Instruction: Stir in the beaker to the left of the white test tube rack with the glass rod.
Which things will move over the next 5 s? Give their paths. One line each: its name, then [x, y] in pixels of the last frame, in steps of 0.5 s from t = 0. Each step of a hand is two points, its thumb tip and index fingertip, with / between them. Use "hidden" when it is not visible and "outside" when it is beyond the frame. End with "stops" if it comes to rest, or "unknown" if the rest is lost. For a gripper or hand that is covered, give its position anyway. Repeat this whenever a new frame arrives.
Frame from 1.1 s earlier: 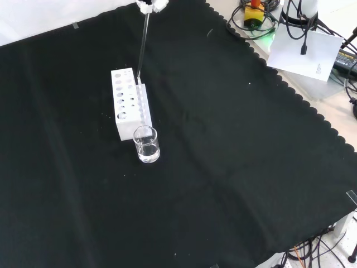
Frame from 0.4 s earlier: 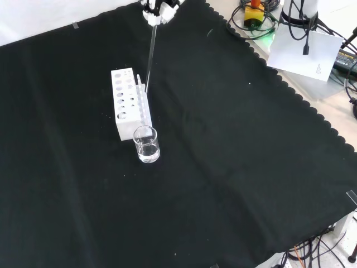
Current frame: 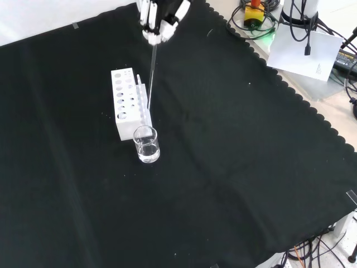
glass rod: [152, 75] [149, 90] [145, 98] [144, 111] [144, 119] [145, 128] [147, 132] [149, 130] [149, 131] [142, 127] [144, 122]
white robot hand: [161, 39]/[155, 42] [158, 54]/[152, 58] [153, 63]/[146, 67] [150, 79]/[143, 83] [150, 88]/[143, 93] [150, 97]/[143, 103] [151, 102]/[145, 108] [154, 101]/[148, 107] [153, 102]/[148, 107] [146, 96]/[140, 102] [148, 91]/[143, 96]

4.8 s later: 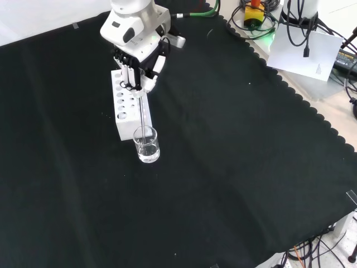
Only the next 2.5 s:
glass rod: [142, 121] [148, 123] [141, 125] [147, 126] [148, 129] [142, 131]
white robot hand: [146, 90]/[140, 95] [153, 93]/[147, 98] [145, 94]/[139, 99] [151, 97]/[145, 102] [152, 100]/[146, 105] [147, 102]/[141, 108]

